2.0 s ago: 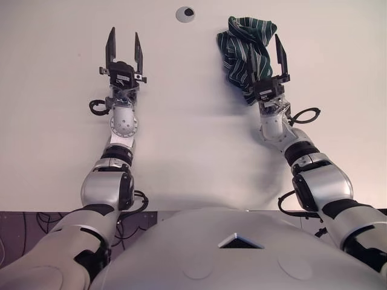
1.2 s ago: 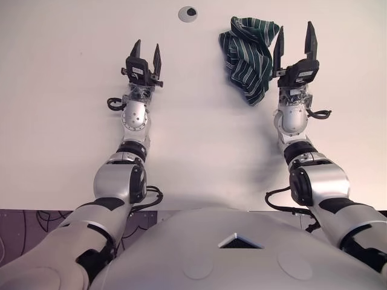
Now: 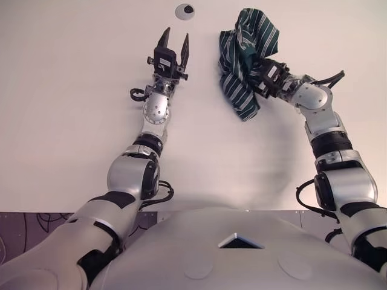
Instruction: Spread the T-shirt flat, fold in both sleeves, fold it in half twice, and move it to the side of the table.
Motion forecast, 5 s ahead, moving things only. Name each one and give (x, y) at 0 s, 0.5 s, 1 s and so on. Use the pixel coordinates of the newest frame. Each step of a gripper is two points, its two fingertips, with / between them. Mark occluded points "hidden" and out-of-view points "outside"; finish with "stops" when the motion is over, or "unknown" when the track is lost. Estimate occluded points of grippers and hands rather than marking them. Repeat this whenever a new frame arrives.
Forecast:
green striped T-shirt: (246, 61) (223, 124) (223, 124) (223, 124) (223, 124) (223, 124) (223, 124) (224, 125) (224, 125) (224, 125) (220, 111)
left gripper: (169, 27)/(187, 33) (163, 28)/(180, 43) (190, 53)/(195, 69) (216, 78)/(209, 95) (224, 92)/(213, 105) (217, 79)/(207, 95) (218, 78)/(207, 95) (221, 82)/(208, 97) (221, 88)/(211, 98) (220, 94)/(214, 98) (209, 53)/(206, 58)
right gripper: (238, 72)/(246, 53) (238, 152)/(237, 129) (240, 149)/(240, 126) (243, 146)/(243, 124) (243, 146)/(243, 123) (242, 146)/(241, 123) (241, 145)/(240, 123) (240, 144)/(240, 122) (240, 143)/(240, 121) (240, 143)/(240, 120) (239, 124)/(246, 101)

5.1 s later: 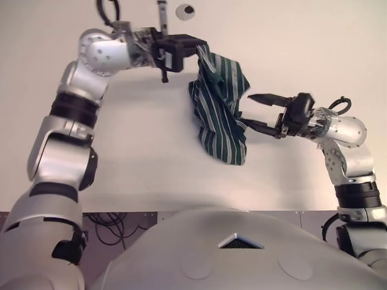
green striped T-shirt: (220, 107) (214, 112) (214, 117) (216, 114) (217, 107) (222, 82) (236, 5) (234, 3) (235, 35) (216, 118) (212, 134)
left gripper: (207, 42)/(204, 48) (183, 72)/(180, 79) (183, 69)/(180, 77) (190, 61)/(186, 69) (193, 46)/(190, 53) (195, 34)/(192, 41) outside outside outside (168, 179)/(168, 185) (166, 179)/(166, 194)
right gripper: (239, 120)/(247, 96) (239, 140)/(248, 124) (236, 164)/(241, 148) (238, 163)/(241, 148) (246, 142)/(249, 133) (252, 125)/(255, 120) outside outside outside (263, 174)/(266, 169) (264, 181)/(268, 166)

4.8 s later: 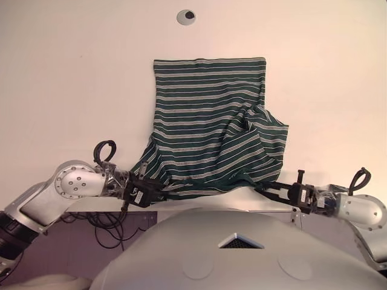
green striped T-shirt: (212, 132) (212, 137) (207, 129) (205, 124) (204, 119) (204, 116) (204, 116) (205, 115) (208, 114) stops
left gripper: (169, 187)/(168, 195) (162, 167)/(163, 192) (164, 81)/(165, 96) (143, 86)/(146, 99) (117, 113)/(121, 126) (98, 152)/(104, 163) (123, 143)/(129, 153) (131, 150)/(135, 154) (155, 138)/(159, 143) (183, 129)/(186, 137) (184, 119)/(190, 132)
right gripper: (254, 188)/(258, 182) (279, 169)/(284, 142) (272, 132)/(283, 112) (272, 130)/(284, 111) (273, 137)/(286, 118) (270, 139)/(282, 120) (269, 141)/(281, 121) (271, 140)/(282, 120) (275, 140)/(287, 121) (288, 137)/(302, 124) (288, 127)/(299, 123)

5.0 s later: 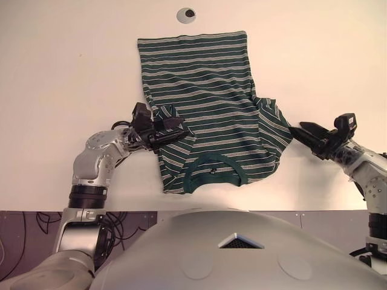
green striped T-shirt: (210, 112) (210, 112) (208, 112) (204, 111) (202, 111) (202, 111) (202, 111) (205, 118) (206, 135) (205, 132) (205, 115)
left gripper: (184, 119)/(190, 132) (179, 122)/(185, 135) (155, 154)/(158, 172) (148, 169)/(148, 188) (158, 162)/(159, 180) (166, 164)/(165, 178) (171, 168)/(170, 176) (176, 175)/(175, 180) (169, 173)/(168, 177) (158, 146)/(159, 151) (152, 109)/(154, 114)
right gripper: (288, 127)/(299, 123) (287, 133)/(294, 130) (271, 132)/(275, 128) (241, 129)/(246, 123) (240, 128)/(246, 118) (262, 135)/(269, 122) (255, 155)/(256, 145) (250, 175)/(250, 168) (265, 187)/(265, 181) (270, 160)/(272, 154) (261, 110)/(265, 104)

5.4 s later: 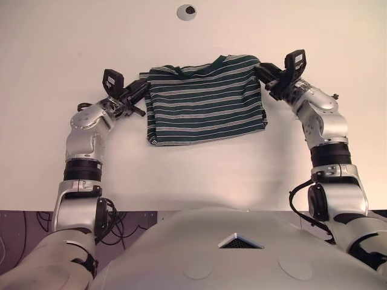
green striped T-shirt: (204, 100) (204, 101) (203, 105) (208, 105) (212, 105) (212, 106) (213, 108) (213, 112) (213, 117) (207, 124) (201, 131)
left gripper: (147, 79)/(150, 84) (177, 111)/(178, 123) (178, 88)/(173, 98) (167, 75)/(166, 88) (161, 90)/(164, 107) (167, 122)/(168, 139) (177, 132)/(175, 146) (178, 142)/(177, 151) (180, 152)/(179, 156) (168, 142)/(168, 147) (156, 133)/(158, 138)
right gripper: (254, 69)/(259, 63) (248, 86)/(257, 70) (221, 151)/(222, 134) (238, 143)/(241, 125) (257, 138)/(263, 117) (254, 157)/(257, 138) (245, 159)/(244, 146) (245, 163)/(244, 154) (244, 167)/(244, 161) (239, 136)/(241, 130) (234, 105)/(238, 98)

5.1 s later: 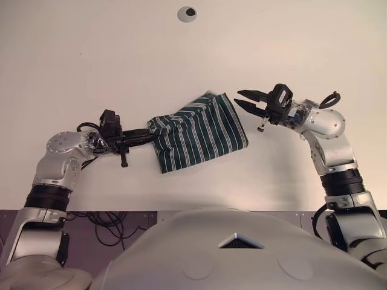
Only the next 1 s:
green striped T-shirt: (200, 133) (261, 102) (322, 71)
left gripper: (154, 131)/(155, 137) (141, 74)/(145, 74) (128, 16)/(135, 12)
right gripper: (233, 99)/(237, 92) (285, 80)/(297, 74) (336, 62)/(357, 57)

